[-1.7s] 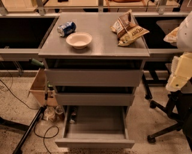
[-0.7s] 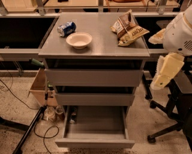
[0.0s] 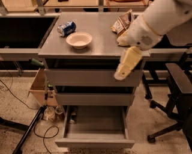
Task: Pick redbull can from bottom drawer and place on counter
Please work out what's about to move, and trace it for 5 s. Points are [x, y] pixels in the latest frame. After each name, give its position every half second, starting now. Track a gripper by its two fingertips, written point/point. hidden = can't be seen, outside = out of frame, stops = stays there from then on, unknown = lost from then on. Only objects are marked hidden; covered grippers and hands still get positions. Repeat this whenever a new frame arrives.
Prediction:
robot gripper: [118, 77]/[118, 41] [92, 80]/[103, 47] [75, 81]/[91, 52] [62, 83]/[81, 56] [62, 90]/[80, 66] [68, 100]/[84, 78] [72, 112]/[86, 94] [74, 125]/[87, 111] [74, 124]/[82, 118] [75, 122]/[81, 118] [75, 121]/[80, 117]

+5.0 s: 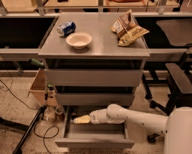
robot gripper: [75, 121]/[80, 117] [75, 120]/[79, 117] [73, 121]/[77, 118] [70, 122]/[74, 119] [68, 122]/[72, 119] [66, 120]/[71, 119] [66, 119]/[71, 118] [66, 117]/[71, 117] [66, 116]/[71, 117] stops

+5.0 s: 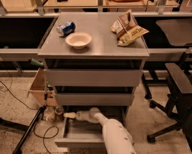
blue and silver Red Bull can: [72, 115] [72, 115] [72, 115] [72, 115] [72, 115] [72, 116] [72, 117] [71, 117] [71, 118] [71, 118] [71, 119]
robot gripper: [64, 115]/[71, 116] [65, 115]/[71, 117] [66, 115]/[71, 117] [68, 116]/[72, 117] [70, 117]/[72, 117] [70, 117]/[72, 118] [68, 118]/[72, 118] [66, 119]/[71, 119] [65, 119]/[71, 119] [66, 120]/[71, 120] [68, 120]/[71, 120]

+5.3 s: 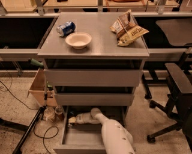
blue and silver Red Bull can: [71, 120] [71, 121] [71, 121] [70, 121] [70, 121] [76, 120] [83, 121] [87, 122] [89, 122] [91, 121] [93, 120]
robot gripper: [69, 121]/[71, 120] [68, 122]/[71, 121] [68, 122]/[71, 121] [68, 122]/[71, 121] [68, 122]/[71, 122] [74, 122]/[77, 121] [80, 121]/[84, 121] [83, 122]/[87, 123] [85, 122]/[89, 123] [87, 121]/[91, 122] [88, 120]/[93, 120]

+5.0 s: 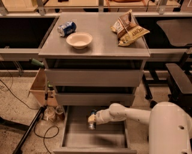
blue and silver Red Bull can: [93, 120] [95, 115] [97, 111] [105, 112] [113, 112] [121, 113] [129, 114] [133, 114] [136, 106] [140, 90] [147, 64]
robot gripper: [88, 120]/[93, 120] [90, 116]/[95, 116] [92, 112]/[98, 112] [99, 112]/[105, 112] [106, 112]/[113, 112] [113, 113]/[120, 113] [120, 114]/[129, 114] [123, 113]/[133, 114] [126, 106]/[135, 106] [130, 91]/[139, 91] [136, 66]/[146, 66]

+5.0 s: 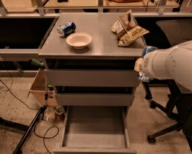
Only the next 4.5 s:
blue and silver Red Bull can: [147, 64] [145, 60] [139, 48] [130, 31] [119, 16] [113, 26] [106, 35] [107, 25] [109, 12] [106, 12]
robot gripper: [136, 66]/[146, 66] [134, 62]/[144, 62] [129, 50]/[138, 50] [120, 32]/[129, 32] [109, 16]/[118, 17] [106, 27]/[113, 26] [100, 37]/[106, 34] [102, 27]/[106, 24] [104, 15]/[109, 11] [102, 15]/[106, 11]

